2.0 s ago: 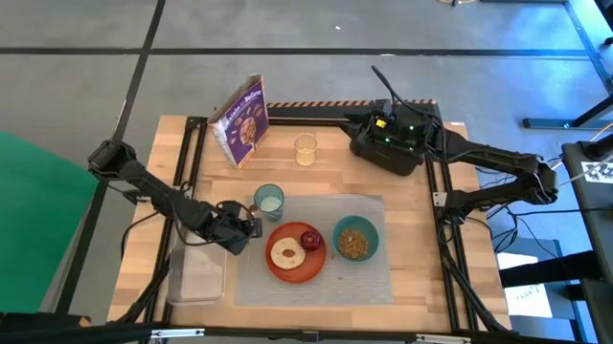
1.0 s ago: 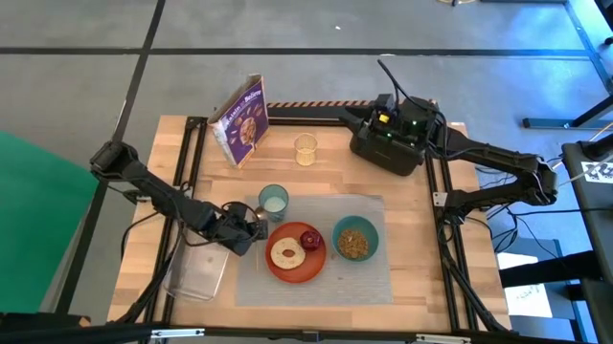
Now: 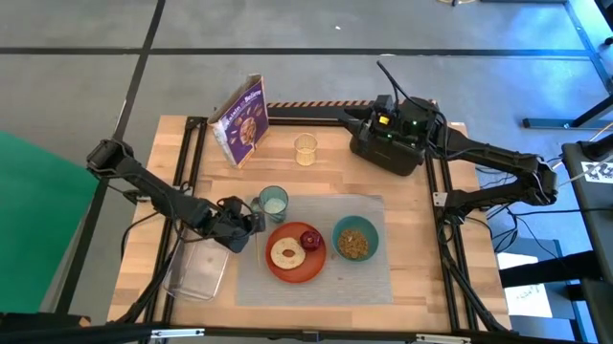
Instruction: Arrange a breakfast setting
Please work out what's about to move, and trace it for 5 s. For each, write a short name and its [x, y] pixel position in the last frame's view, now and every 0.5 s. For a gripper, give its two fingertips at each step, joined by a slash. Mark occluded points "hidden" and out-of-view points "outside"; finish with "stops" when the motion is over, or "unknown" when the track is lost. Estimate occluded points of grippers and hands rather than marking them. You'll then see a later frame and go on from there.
robot's left gripper: [259, 227]/[260, 226] [253, 234]/[254, 234] [256, 236]/[260, 236] [254, 240]/[260, 240] [245, 216]/[251, 216] [257, 179]/[262, 181] [278, 157]/[280, 164] [253, 139]/[253, 141] [234, 139]/[234, 139] [234, 161]/[234, 161] [230, 178]/[230, 178]
robot's right gripper: [339, 118]/[344, 109] [339, 116]/[345, 108] [339, 116]/[345, 108] [339, 116]/[345, 108] [338, 119]/[344, 110] [344, 141]/[351, 135] [357, 149]/[362, 143] [375, 153]/[375, 152] [421, 140]/[421, 140] [397, 170]/[397, 170] [402, 186]/[402, 186]

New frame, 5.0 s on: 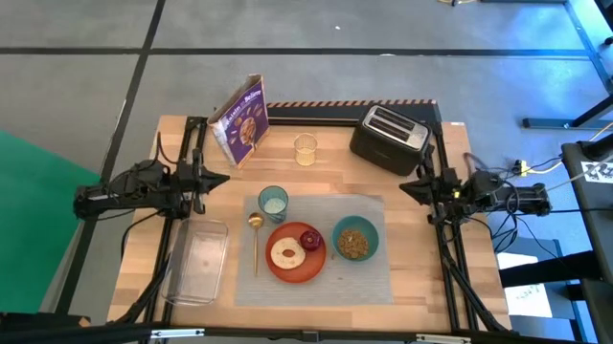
robot's left gripper: [230, 178]/[230, 178] [238, 192]/[238, 192] [242, 199]/[242, 199] stops
robot's right gripper: [402, 186]/[402, 186] [390, 193]/[390, 193] stops

